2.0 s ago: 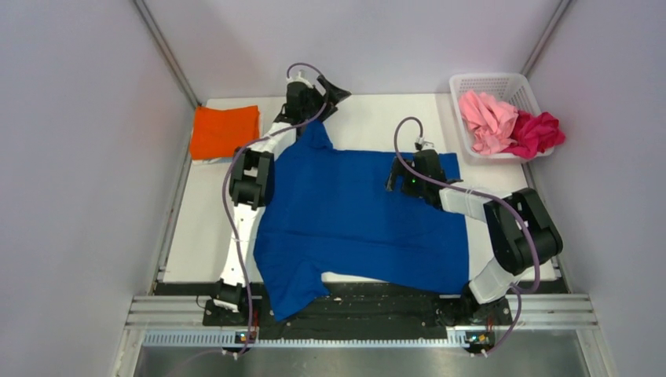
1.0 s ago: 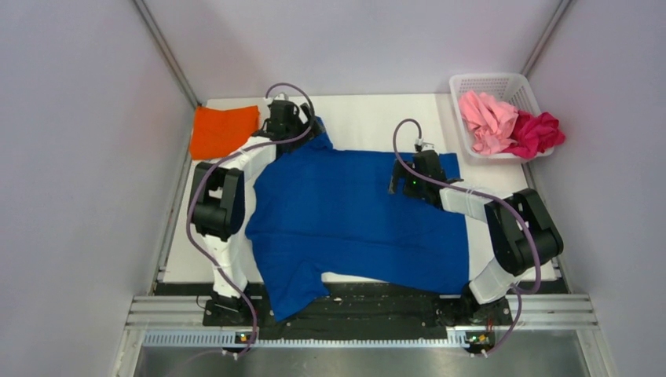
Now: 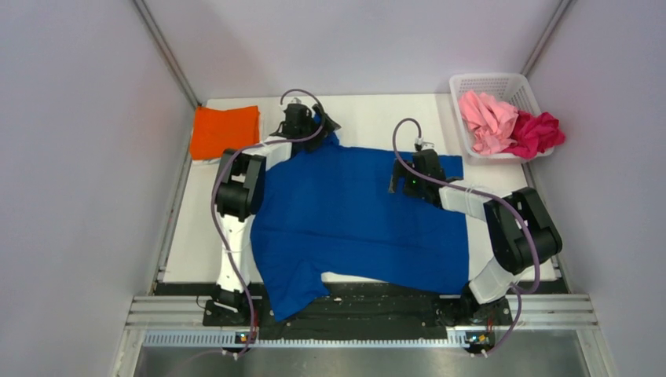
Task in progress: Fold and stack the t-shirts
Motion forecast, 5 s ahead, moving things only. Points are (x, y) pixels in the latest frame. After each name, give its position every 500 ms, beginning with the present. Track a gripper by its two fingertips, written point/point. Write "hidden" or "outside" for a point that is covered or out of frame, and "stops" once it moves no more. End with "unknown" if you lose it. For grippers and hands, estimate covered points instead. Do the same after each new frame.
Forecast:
blue t-shirt: (356, 217) (357, 217) (357, 217) (357, 217) (358, 214) (359, 205) (360, 195) (360, 194) (360, 194) (359, 188) (356, 179)
robot's left gripper: (323, 142)/(339, 127) (343, 118)/(357, 103) (334, 109)/(354, 98) (322, 122)/(344, 113) (322, 135)/(344, 127) (307, 127)/(326, 114) (301, 116)/(318, 101) (298, 111)/(317, 97) (296, 158)/(322, 150) (280, 166)/(305, 158) (278, 149)/(302, 142)
robot's right gripper: (389, 186)/(416, 190) (390, 186)/(416, 190) (389, 185)/(416, 188) (403, 174)/(429, 181) (416, 167)/(442, 176) (412, 147)/(437, 154) (409, 134)/(433, 140) (410, 135)/(435, 140) (403, 183)/(430, 185) (396, 177)/(423, 178) (394, 168)/(420, 170)

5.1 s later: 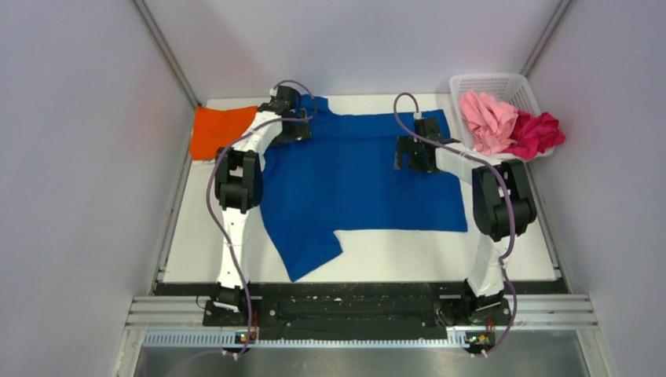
robot's left gripper: (281, 146)/(306, 141) (296, 187)/(326, 185) (283, 269)/(306, 268) (289, 275)/(300, 275) (299, 275)/(299, 275) (297, 275)/(297, 275) (298, 276)/(298, 276) (295, 286)/(295, 286) (301, 278)/(301, 278) (306, 210)/(306, 210) (287, 173)/(287, 173)
robot's right gripper: (397, 167)/(423, 170) (433, 178)/(458, 193) (440, 182)/(464, 199) (443, 187)/(467, 205) (448, 198)/(470, 218) (451, 218)/(466, 235) (458, 222)/(461, 226) (456, 231)/(456, 231) (452, 241)/(452, 241) (451, 210)/(451, 210) (454, 191)/(455, 192)

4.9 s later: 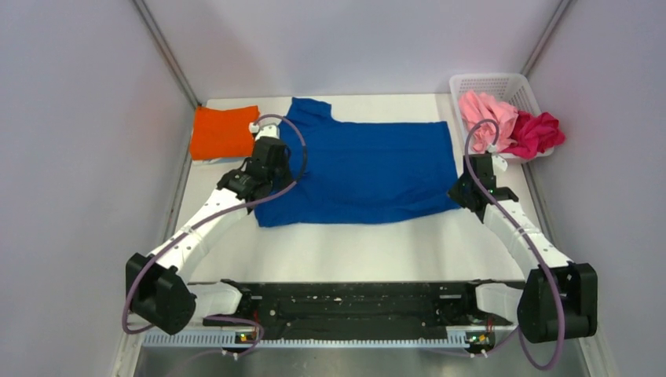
blue t-shirt: (355, 168) (355, 163) (355, 161) (355, 161) (355, 161) (354, 181) (353, 200) (353, 215) stops
robot's left gripper: (288, 176)/(288, 176) (285, 157)/(285, 157) (284, 146)/(291, 146) (273, 151)/(299, 144) (284, 183)/(308, 174) (271, 226)/(295, 213) (265, 259)/(288, 241) (269, 232)/(292, 216) (281, 209)/(304, 195) (281, 187)/(305, 176) (281, 127)/(307, 123)
robot's right gripper: (454, 193)/(454, 193) (454, 182)/(454, 182) (452, 182)/(455, 184) (441, 164)/(465, 181) (406, 186)/(431, 196) (408, 211)/(432, 224) (412, 231)/(435, 246) (414, 216)/(440, 229) (418, 201)/(443, 215) (425, 194)/(451, 208) (426, 187)/(453, 200)

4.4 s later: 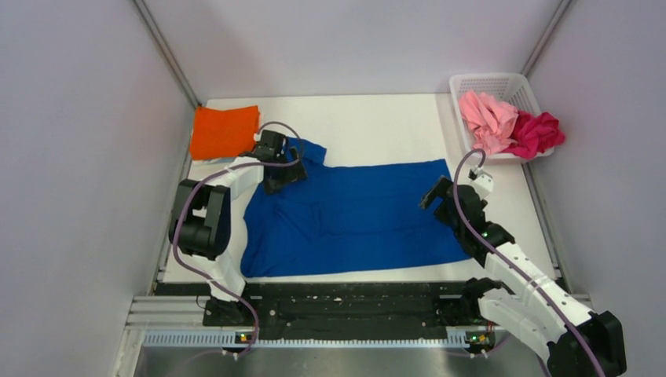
robot's left gripper: (281, 190)/(305, 179) (280, 133)/(306, 127) (292, 143)/(310, 144) (296, 144)/(309, 145) (305, 143)/(305, 143) (309, 131)/(309, 131) (308, 136)/(308, 136) (306, 134)/(306, 134) (305, 133)/(305, 133) stops
robot's right gripper: (424, 195)/(450, 210) (425, 187)/(453, 199) (428, 188)/(456, 201) (426, 189)/(454, 202) (428, 191)/(455, 204) (422, 167)/(449, 178) (426, 146)/(449, 153) (430, 152)/(449, 157) (437, 159)/(448, 163) (444, 163)/(444, 163) (446, 162)/(446, 162)

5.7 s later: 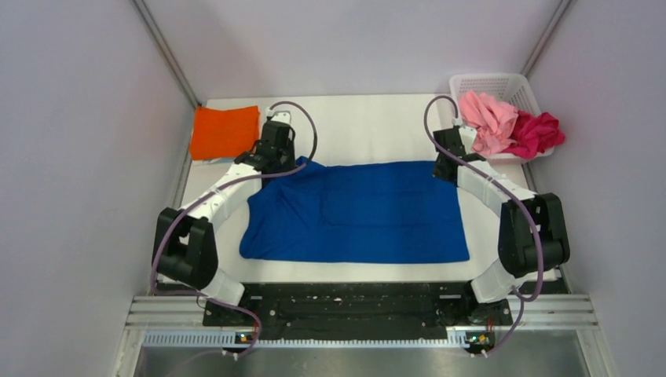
robot's left gripper: (290, 162)/(290, 162) (293, 159)/(293, 159) (292, 159)/(292, 159) (292, 158)/(292, 158) (289, 166)/(289, 166) (282, 186)/(282, 186) (282, 206)/(282, 206) (279, 216)/(279, 216) (269, 230)/(288, 225) (277, 212)/(305, 204) (296, 226)/(323, 222)
robot's right gripper: (444, 173)/(446, 174) (440, 158)/(451, 162) (441, 162)/(448, 165) (444, 165)/(444, 166) (449, 168)/(449, 168) (448, 178)/(449, 178) (448, 188)/(448, 188) (449, 199)/(450, 199) (448, 201)/(474, 215) (445, 189)/(473, 205) (439, 190)/(467, 204)

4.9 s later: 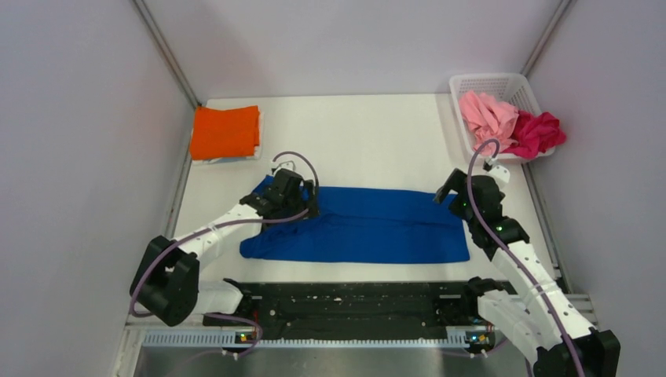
blue t-shirt: (355, 224) (355, 224) (355, 224) (355, 224) (355, 224) (354, 223) (353, 217) (352, 207) (352, 198) stops
robot's left gripper: (291, 217)/(319, 211) (296, 250)/(323, 248) (296, 220)/(323, 216) (313, 234)/(339, 230) (313, 236)/(339, 232) (295, 211)/(317, 197) (305, 191)/(324, 174) (350, 122)/(362, 106) (349, 116)/(362, 100) (343, 138)/(369, 131) (323, 199)/(351, 198)
robot's right gripper: (439, 190)/(467, 205) (437, 192)/(465, 205) (438, 191)/(465, 205) (437, 194)/(464, 207) (435, 194)/(462, 207) (406, 199)/(432, 208) (389, 206)/(414, 212) (349, 246)/(371, 242) (344, 228)/(367, 222) (370, 216)/(395, 215) (372, 222)/(398, 221)

